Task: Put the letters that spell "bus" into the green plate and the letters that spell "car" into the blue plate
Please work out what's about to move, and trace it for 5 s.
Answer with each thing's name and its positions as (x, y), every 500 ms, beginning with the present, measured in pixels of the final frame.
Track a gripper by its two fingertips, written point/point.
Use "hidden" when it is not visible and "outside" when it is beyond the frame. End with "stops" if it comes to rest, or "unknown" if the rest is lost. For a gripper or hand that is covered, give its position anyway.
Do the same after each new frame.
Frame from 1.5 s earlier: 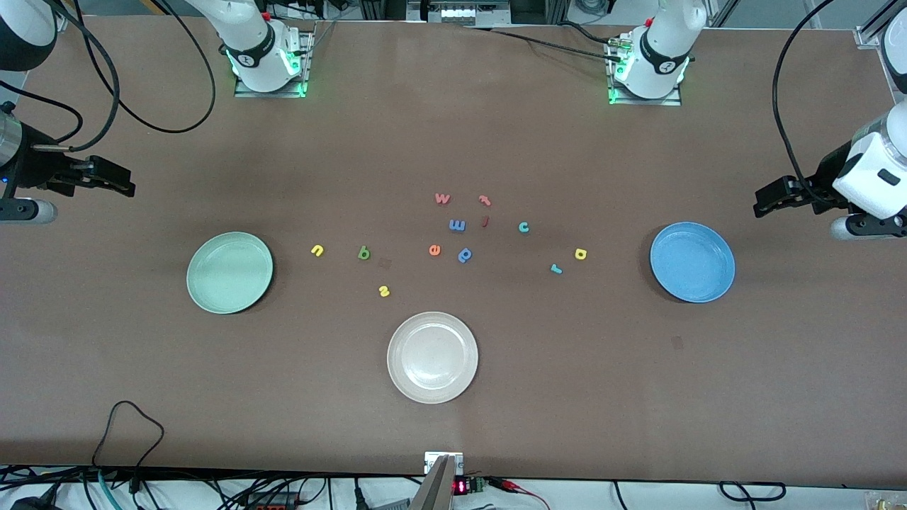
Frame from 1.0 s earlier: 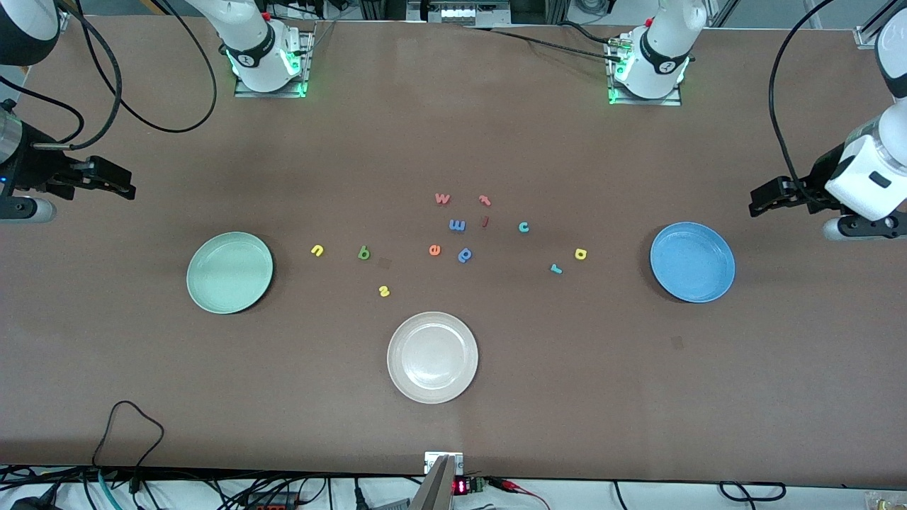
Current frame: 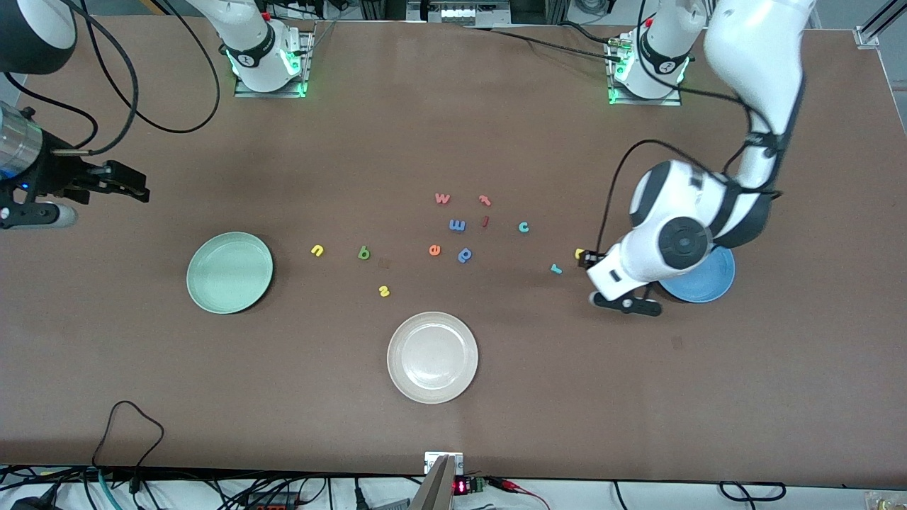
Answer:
yellow letter u: (317, 251) (317, 251) (317, 251) (317, 251) (317, 251) (317, 251) (317, 251) (317, 251) (316, 252) (294, 258) (239, 267)
teal letter r: (556, 268) hidden hidden hidden hidden hidden hidden hidden hidden hidden (676, 259)
robot's left gripper: (585, 266)/(618, 272) (555, 268)/(580, 267) (548, 278)/(568, 271) (549, 277)/(565, 270) (553, 274)/(559, 272) (561, 267)/(564, 266) (663, 266)/(667, 265) (688, 264)/(692, 264) (666, 264)/(683, 264) (590, 252)/(625, 257) (569, 253)/(592, 257)
robot's right gripper: (94, 200)/(148, 198) (185, 231)/(232, 225) (253, 242)/(293, 247) (287, 237)/(321, 249) (298, 243)/(325, 252) (303, 242)/(325, 250) (306, 243)/(325, 250) (312, 245)/(325, 249) (314, 246)/(323, 249) (298, 252)/(308, 254) (217, 260)/(228, 261)

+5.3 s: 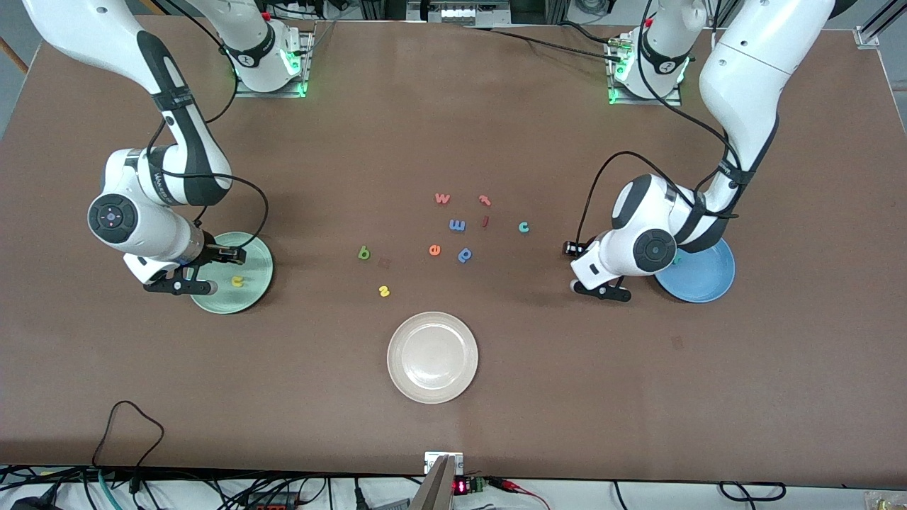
robot's left gripper: (568, 252)/(591, 257) (571, 253)/(589, 257) (572, 254)/(587, 256) (574, 254)/(584, 256) (594, 258)/(605, 259) (678, 265)/(689, 265) (688, 260)/(699, 260) (676, 261)/(703, 261) (591, 247)/(614, 253) (515, 232)/(538, 235) (516, 231)/(538, 231)
robot's right gripper: (212, 259)/(239, 261) (261, 258)/(299, 258) (329, 254)/(355, 257) (346, 255)/(371, 258) (351, 255)/(374, 258) (354, 256)/(374, 258) (359, 257)/(370, 259) (325, 271)/(336, 271) (230, 280)/(241, 279) (221, 281)/(255, 277) (294, 280)/(333, 273)

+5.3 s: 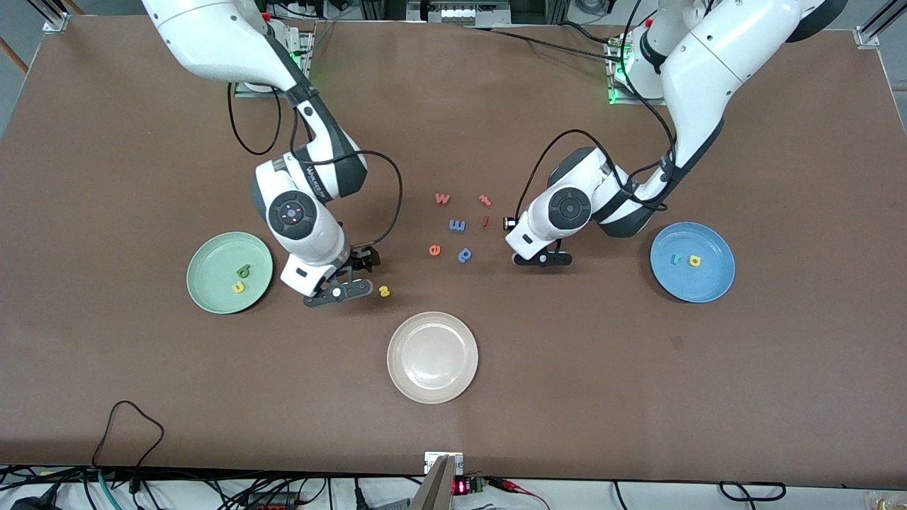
yellow letter s: (384, 290) (384, 290) (384, 290) hidden hidden hidden hidden hidden hidden hidden (230, 264)
robot's left gripper: (514, 228)/(535, 228) (515, 228)/(534, 226) (519, 228)/(527, 227) (571, 242)/(580, 240) (685, 260)/(694, 258) (709, 263)/(719, 263) (705, 265)/(720, 264) (699, 273)/(740, 274) (708, 279)/(757, 283) (730, 290)/(781, 291) (794, 273)/(852, 268)
robot's right gripper: (328, 279)/(366, 269) (348, 289)/(378, 281) (357, 293)/(385, 285) (363, 291)/(387, 285) (367, 293)/(389, 287) (371, 293)/(391, 288) (374, 294)/(384, 292) (369, 299)/(378, 296) (353, 301)/(362, 299) (266, 283)/(275, 282) (212, 260)/(224, 258)

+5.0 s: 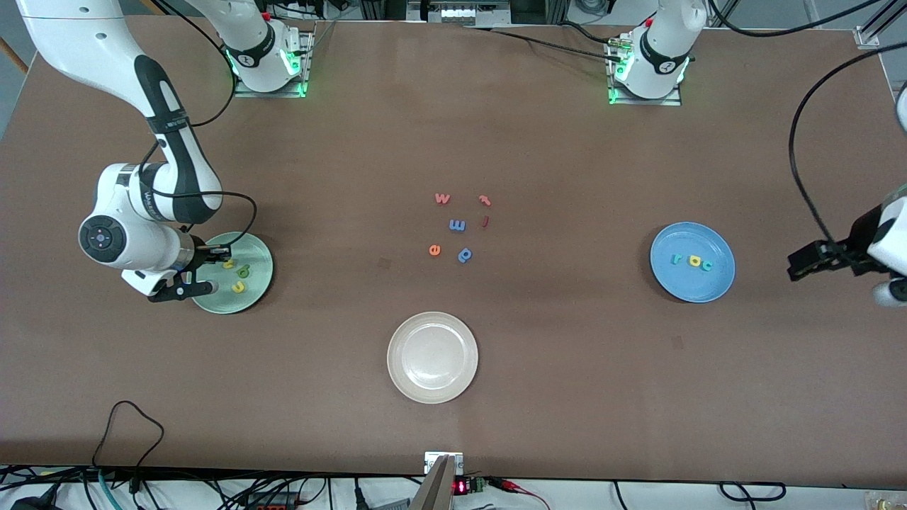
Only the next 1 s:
robot's left gripper: (790, 278)/(847, 273) (783, 238)/(836, 234) (758, 214)/(810, 213)
robot's right gripper: (214, 260)/(225, 258) (177, 262)/(216, 255) (123, 240)/(175, 230)

